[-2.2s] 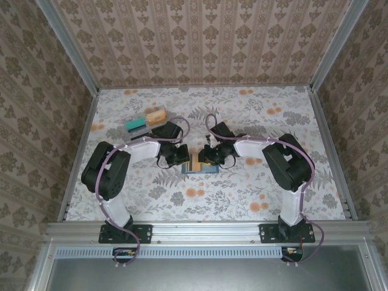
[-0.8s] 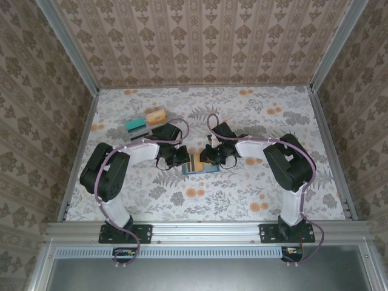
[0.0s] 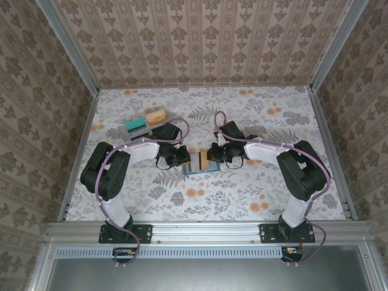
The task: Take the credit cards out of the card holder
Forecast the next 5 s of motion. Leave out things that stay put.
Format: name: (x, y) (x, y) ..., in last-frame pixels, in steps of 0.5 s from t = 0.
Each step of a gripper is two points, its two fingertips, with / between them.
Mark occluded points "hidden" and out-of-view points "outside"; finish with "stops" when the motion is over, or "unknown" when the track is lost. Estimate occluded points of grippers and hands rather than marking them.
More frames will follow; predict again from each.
orange credit card: (203, 160) (206, 148) (201, 129) (199, 121) (190, 126) (169, 125) (157, 115) (156, 110) (157, 113) stops
robot's left gripper: (187, 162)/(188, 161) (182, 147)/(191, 142) (189, 136)/(196, 128) (193, 126)/(194, 125) (187, 130)/(187, 130) (162, 131)/(162, 131) (143, 113)/(143, 114) (151, 110)/(151, 110) (153, 113)/(153, 113) (153, 112)/(153, 113) (153, 116)/(153, 116)
robot's right gripper: (207, 158)/(208, 158) (210, 148)/(210, 148) (204, 127)/(204, 127) (205, 122)/(205, 122) (209, 125)/(216, 133) (220, 133)/(235, 141) (222, 135)/(238, 142) (221, 135)/(238, 142) (219, 137)/(235, 145) stops

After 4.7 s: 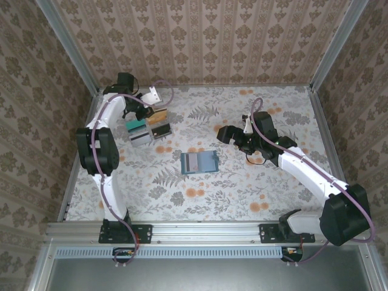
robot's left gripper: (153, 113)/(153, 113) (152, 114)/(153, 117) (147, 99)/(151, 104) (130, 100)/(142, 104) (130, 135)/(143, 131) (144, 155)/(157, 147) (172, 161)/(180, 157) (183, 166)/(187, 163) (185, 166)/(187, 165) (186, 166)/(189, 164) (188, 166)/(190, 165)
robot's right gripper: (218, 135)/(234, 143) (217, 136)/(233, 143) (215, 141)/(231, 148) (195, 157)/(213, 157) (193, 164)/(206, 162) (195, 164)/(207, 162) (198, 164)/(209, 162) stops

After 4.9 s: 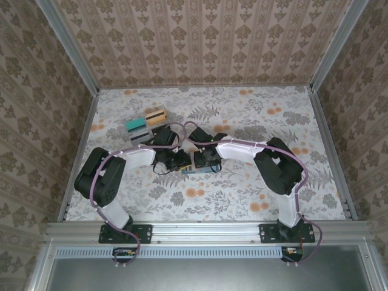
pale pink credit card: (192, 162) (189, 159) (190, 159) (196, 159) stops
robot's left gripper: (187, 166)/(190, 164) (186, 162)/(186, 162) (186, 160)/(193, 156) (193, 155)/(203, 149) (181, 156)/(192, 150) (185, 159)/(193, 153) (188, 161)/(194, 156) (191, 160)/(195, 158) (194, 160)/(197, 158) (194, 159)/(195, 159) (190, 159)/(190, 159)
robot's right gripper: (200, 164)/(208, 162) (200, 161)/(212, 161) (205, 150)/(217, 151) (211, 148)/(223, 149) (207, 151)/(214, 152) (204, 160)/(208, 160) (207, 163)/(210, 163) stops

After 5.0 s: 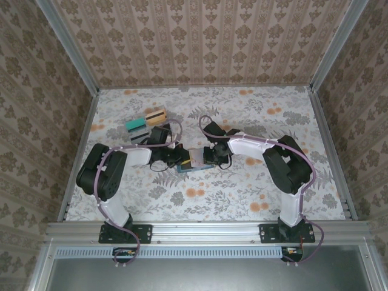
blue card holder: (195, 160) (189, 162) (189, 162) (189, 162) (189, 162) (189, 162) (189, 162) (189, 162) (190, 162) (198, 158) (206, 156)
pale pink credit card: (196, 158) (183, 155) (185, 140) (189, 125) (189, 122) (189, 121) (185, 125) hidden (140, 136) stops
black credit card: (186, 161) (181, 160) (181, 160) (181, 160) (181, 160) (181, 160) (181, 160) (181, 160) (181, 160) (189, 157) (198, 154)
robot's left gripper: (191, 159)/(191, 159) (179, 156)/(179, 156) (180, 142)/(180, 142) (183, 127)/(183, 127) (181, 121)/(182, 119) (185, 120)/(186, 118) (178, 124)/(178, 124) (148, 130)/(148, 130) (142, 130)/(142, 130) (144, 131)/(144, 131) (144, 136)/(145, 136)
robot's right gripper: (207, 162)/(211, 163) (201, 145)/(210, 148) (192, 137)/(201, 143) (191, 122)/(193, 125) (193, 117)/(193, 118) (193, 116)/(193, 117) (196, 125)/(203, 134) (192, 155)/(205, 157) (188, 166)/(199, 165) (197, 164)/(208, 162) (198, 155)/(215, 152)

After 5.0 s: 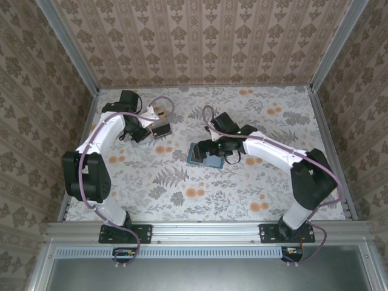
robot's left gripper: (144, 136)/(144, 136) (141, 137)/(141, 137) (141, 135)/(141, 136) (142, 134)/(142, 134) (139, 131)/(141, 135) (132, 108)/(137, 114) (128, 126)/(138, 126) (136, 142)/(145, 138) (153, 148)/(161, 144) (180, 156)/(187, 153) (192, 158)/(194, 157)
robot's right gripper: (197, 154)/(215, 152) (201, 155)/(219, 154) (200, 154)/(219, 153) (198, 152)/(216, 151) (196, 152)/(215, 151) (194, 158)/(212, 156) (195, 156)/(209, 154) (198, 159)/(212, 155) (198, 163)/(212, 159) (206, 155)/(214, 157) (204, 158)/(209, 159)

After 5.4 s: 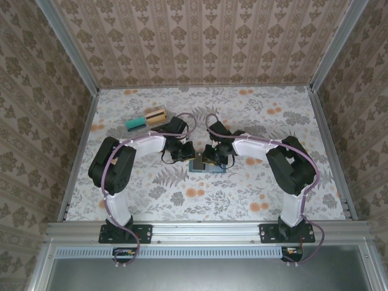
black credit card: (199, 161) (199, 161) (199, 161) (199, 161) (200, 161) (201, 162) (201, 162) (207, 160) (212, 152) (210, 132) (205, 127)
robot's left gripper: (192, 158)/(194, 158) (192, 160)/(193, 160) (191, 160)/(192, 160) (192, 161)/(192, 161) (192, 161)/(192, 161) (191, 162)/(193, 161) (192, 162)/(192, 162) (192, 162)/(192, 161) (190, 159)/(195, 157) (191, 143)/(199, 139) (184, 133)/(191, 127)
robot's right gripper: (204, 161)/(208, 163) (206, 161)/(209, 162) (204, 161)/(207, 162) (203, 162)/(205, 163) (204, 162)/(205, 162) (207, 162)/(208, 162) (204, 162)/(207, 164) (211, 160)/(211, 160) (217, 155)/(217, 155) (216, 132)/(216, 132) (212, 129)/(212, 129)

